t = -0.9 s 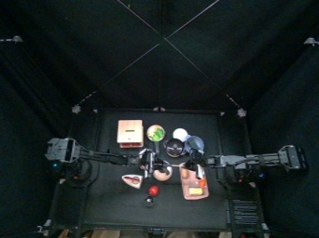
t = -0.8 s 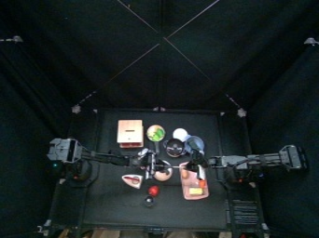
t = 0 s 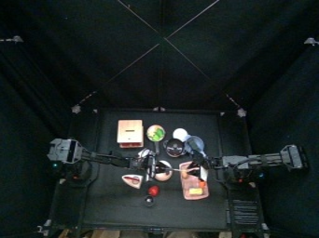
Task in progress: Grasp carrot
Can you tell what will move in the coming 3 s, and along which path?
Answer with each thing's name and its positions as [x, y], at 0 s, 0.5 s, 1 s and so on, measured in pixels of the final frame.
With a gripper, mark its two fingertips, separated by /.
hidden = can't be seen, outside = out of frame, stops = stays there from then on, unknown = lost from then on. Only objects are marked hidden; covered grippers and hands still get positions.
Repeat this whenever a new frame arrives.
metal spoon: [174, 169] [169, 166] [163, 163] [161, 164] stops
robot's left gripper: [168, 168]/[167, 174] [162, 166]/[162, 172] [156, 160]/[156, 166] [152, 163]/[151, 168] stops
robot's right gripper: [187, 174]/[188, 166] [192, 174]/[195, 168] [197, 173]/[204, 171] [200, 180]/[208, 178] [199, 182]/[207, 180] stops

